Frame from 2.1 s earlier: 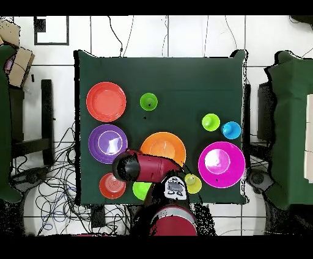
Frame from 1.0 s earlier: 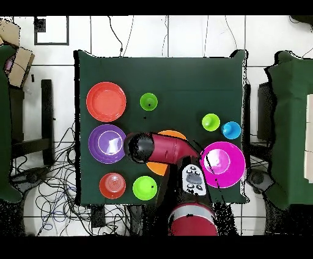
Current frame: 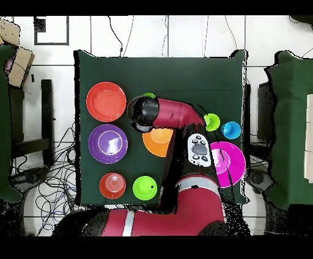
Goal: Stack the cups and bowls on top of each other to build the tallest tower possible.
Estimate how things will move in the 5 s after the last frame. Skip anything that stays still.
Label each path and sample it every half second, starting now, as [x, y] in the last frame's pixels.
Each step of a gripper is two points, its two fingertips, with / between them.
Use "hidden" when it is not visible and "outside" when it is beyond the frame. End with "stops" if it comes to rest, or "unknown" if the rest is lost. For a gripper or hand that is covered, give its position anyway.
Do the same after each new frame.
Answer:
orange bowl: [165, 134] [164, 129] [163, 127] [161, 124] stops
green cup: [149, 102] hidden hidden [141, 87] [136, 84] [134, 86] stops
gripper: [149, 120]/[149, 120] [148, 114]/[148, 114] [147, 111]/[149, 112] [143, 109]/[152, 113] [142, 111]/[151, 114] [135, 116]/[145, 119] [119, 126]/[129, 128] [114, 130]/[124, 131] [119, 133]/[129, 135] [116, 148]/[126, 150] [111, 155]/[120, 156]

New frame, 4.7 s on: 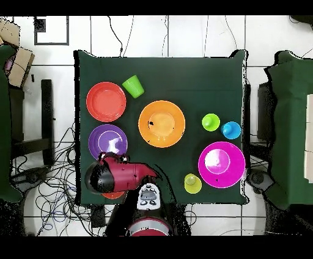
purple bowl: [108, 144] [108, 144] [108, 144] [108, 144] [111, 146] [115, 149] [116, 151] [116, 151] [111, 146] stops
gripper: [113, 153]/[122, 154] [113, 155]/[122, 156] [123, 151]/[132, 154] [121, 150]/[130, 152] [122, 152]/[130, 154] [124, 157]/[132, 160] [123, 158]/[131, 160] [123, 158]/[131, 160] [124, 154]/[133, 156] [125, 148]/[133, 150] [124, 148]/[132, 150]

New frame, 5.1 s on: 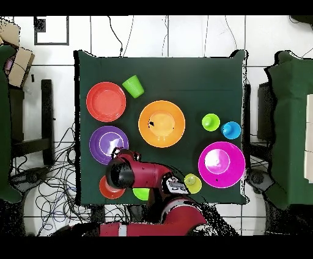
gripper: [123, 148]/[132, 150] [125, 150]/[125, 150] [124, 150]/[124, 150] [121, 149]/[128, 151] [125, 150]/[125, 150] [128, 152]/[128, 152] [127, 155]/[127, 155] [127, 156]/[127, 156] [127, 154]/[127, 154] [127, 150]/[127, 150] [127, 145]/[127, 145]

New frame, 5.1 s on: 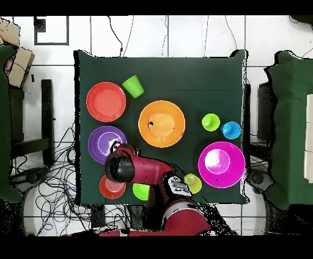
gripper: [126, 144]/[128, 144] [123, 141]/[131, 145] [123, 142]/[131, 146] [123, 144]/[131, 147] [123, 141]/[132, 144] [127, 139]/[132, 141] [129, 138]/[129, 138] [125, 139]/[128, 139] [123, 137]/[131, 140] [126, 137]/[135, 140] [117, 151]/[126, 152]

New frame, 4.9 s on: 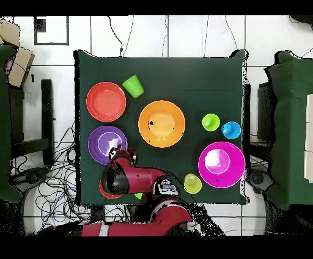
gripper: [122, 145]/[130, 147] [111, 157]/[120, 159] [111, 160]/[119, 161] [118, 159]/[127, 161] [119, 154]/[128, 157] [116, 154]/[125, 157] [116, 152]/[125, 155] [117, 153]/[126, 155] [116, 152]/[125, 154] [114, 151]/[123, 153] [117, 151]/[126, 154]

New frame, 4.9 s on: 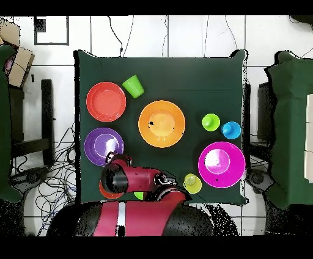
purple bowl: [104, 147] [105, 147] [105, 146] [103, 143] [101, 135] [109, 125] [133, 120] [139, 124] [136, 128] [133, 131] [137, 128]
gripper: [117, 151]/[125, 154] [122, 152]/[123, 152] [122, 150]/[123, 150] [120, 147]/[120, 147] [118, 141]/[118, 141] [123, 132]/[123, 132] [150, 129]/[150, 129] [158, 135]/[158, 135] [151, 138]/[151, 138] [147, 142]/[147, 142] [154, 135]/[154, 135]

